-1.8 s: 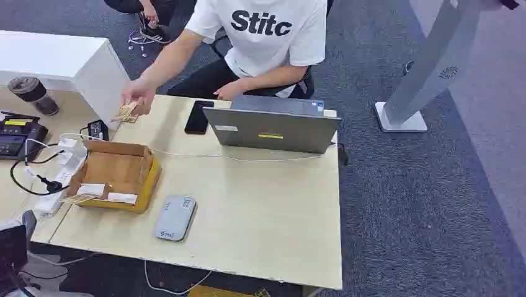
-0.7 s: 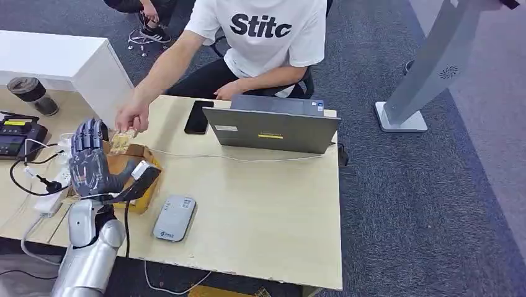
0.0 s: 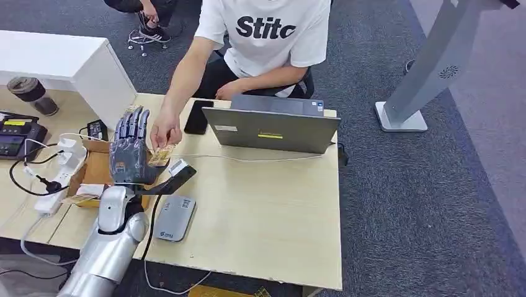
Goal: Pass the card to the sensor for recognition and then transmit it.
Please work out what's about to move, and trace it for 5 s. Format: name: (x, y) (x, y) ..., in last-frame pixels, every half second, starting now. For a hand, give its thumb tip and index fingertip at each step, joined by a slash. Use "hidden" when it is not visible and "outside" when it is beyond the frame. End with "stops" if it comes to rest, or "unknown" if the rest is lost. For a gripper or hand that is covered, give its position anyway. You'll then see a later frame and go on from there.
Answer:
yellow printed card: (161, 155) (161, 149) (159, 148) (167, 159) (172, 169) (176, 178) (180, 188) (184, 199) (186, 204) (185, 205) (182, 189)
five-fingered robot hand: (165, 165)/(146, 110) (163, 155)/(156, 134) (162, 152)/(161, 145) (169, 161)/(169, 154) (173, 171)/(174, 164) (176, 181)/(177, 173) (181, 190)/(182, 182) (186, 201)/(186, 193) (188, 207)/(188, 198) (188, 207)/(188, 199) (184, 192)/(185, 184)
human hand on the left: (173, 144)/(162, 148) (171, 143)/(168, 150) (155, 115)/(152, 119) (148, 114)/(142, 115) stops

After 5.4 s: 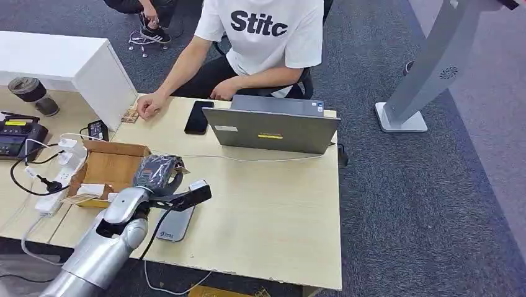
yellow printed card: (179, 169) (177, 158) (166, 149) (155, 139) (144, 129) (133, 118) (129, 114) stops
five-fingered robot hand: (180, 172)/(181, 164) (174, 162)/(175, 153) (161, 153)/(161, 144) (151, 154)/(146, 138) (144, 162)/(129, 133) (137, 170)/(113, 129) (132, 184)/(107, 138) (129, 202)/(108, 156) (117, 207)/(100, 159) (99, 203)/(86, 152) (99, 203)/(86, 153)
human hand on the left: (146, 115)/(140, 116) (173, 149)/(181, 157) (165, 144)/(168, 151) (157, 135)/(156, 141) (148, 124)/(144, 129) (139, 113)/(133, 117) (136, 109)/(127, 112) (137, 110)/(126, 111) (151, 99)/(142, 98) (173, 79)/(168, 78) (171, 86)/(167, 84)
human hand on the right: (211, 94)/(214, 100) (211, 94)/(214, 100) (209, 95)/(212, 100) (209, 95)/(212, 100) (209, 95)/(212, 100) (209, 95)/(212, 100) (203, 95)/(207, 100) (194, 95)/(198, 99) (189, 93)/(194, 98) (188, 89)/(192, 96) (185, 84)/(191, 94)

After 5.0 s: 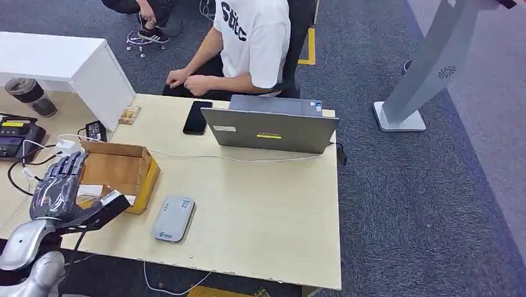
yellow printed card: (78, 200) (78, 200) (78, 200) (78, 200) (78, 200) (78, 200) hidden hidden hidden hidden (108, 194)
five-fingered robot hand: (99, 203)/(86, 153) (99, 203)/(86, 153) (99, 203)/(86, 153) (99, 203)/(86, 153) (99, 203)/(86, 153) (104, 204)/(95, 159) (121, 205)/(123, 186) (126, 202)/(128, 196) (126, 200)/(128, 194) (124, 196)/(126, 190) (117, 190)/(118, 184)
human hand on the left: (171, 86)/(167, 84) (168, 61)/(168, 66) (170, 97)/(162, 98) (149, 152)/(122, 151) (149, 152)/(122, 151) (149, 152)/(121, 151) (148, 151)/(120, 149) (146, 149)/(119, 148) (145, 147)/(119, 148) stops
human hand on the right: (185, 84)/(191, 94) (200, 76)/(204, 82) (197, 76)/(192, 92) (194, 73)/(189, 83) (195, 73)/(189, 82) (197, 78)/(190, 84) (196, 79)/(190, 84) (196, 80)/(189, 85) (195, 80)/(189, 85) (195, 80)/(188, 85) (162, 103)/(150, 119)

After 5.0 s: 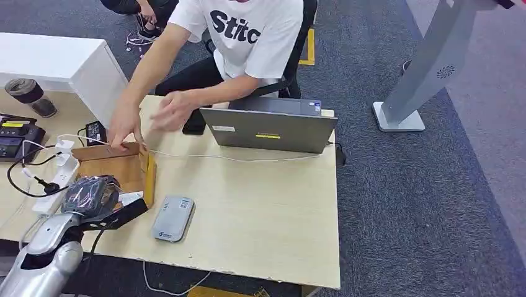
yellow printed card: (108, 194) (107, 192) (99, 161) (88, 134) (83, 114) (95, 108) (120, 114) (137, 118) (129, 117) hidden hidden
yellow printed card: hidden hidden (85, 205) (85, 205) (85, 205) (85, 205) (85, 205) (85, 205) (91, 199) (94, 195) (93, 195)
yellow cardboard box: (111, 180) (111, 180) (111, 180) (111, 180) (111, 180) (111, 180) (111, 180) (112, 181) (120, 179) (124, 176) (124, 176)
five-fingered robot hand: (117, 190)/(118, 184) (116, 190)/(118, 183) (104, 163)/(105, 155) (90, 137)/(92, 129) (80, 121)/(80, 107) (80, 118)/(74, 90) (89, 122)/(71, 80) (96, 126)/(69, 73) (74, 160)/(34, 111) (58, 186)/(10, 139) (59, 206)/(2, 186)
human hand on the left: (142, 146)/(117, 149) (142, 145)/(117, 149) (156, 107)/(145, 111) outside outside outside outside (138, 126)/(128, 130) (138, 132)/(122, 142) (134, 161)/(123, 170) (120, 190)/(110, 202)
human hand on the right: (162, 103)/(150, 119) (140, 144)/(136, 164) (113, 141)/(114, 156) (95, 129)/(97, 138) (96, 116)/(98, 120) (120, 103)/(123, 108) (163, 92)/(165, 99) (197, 84)/(200, 92) (198, 85)/(201, 93) (200, 87)/(203, 94) (204, 89)/(206, 96)

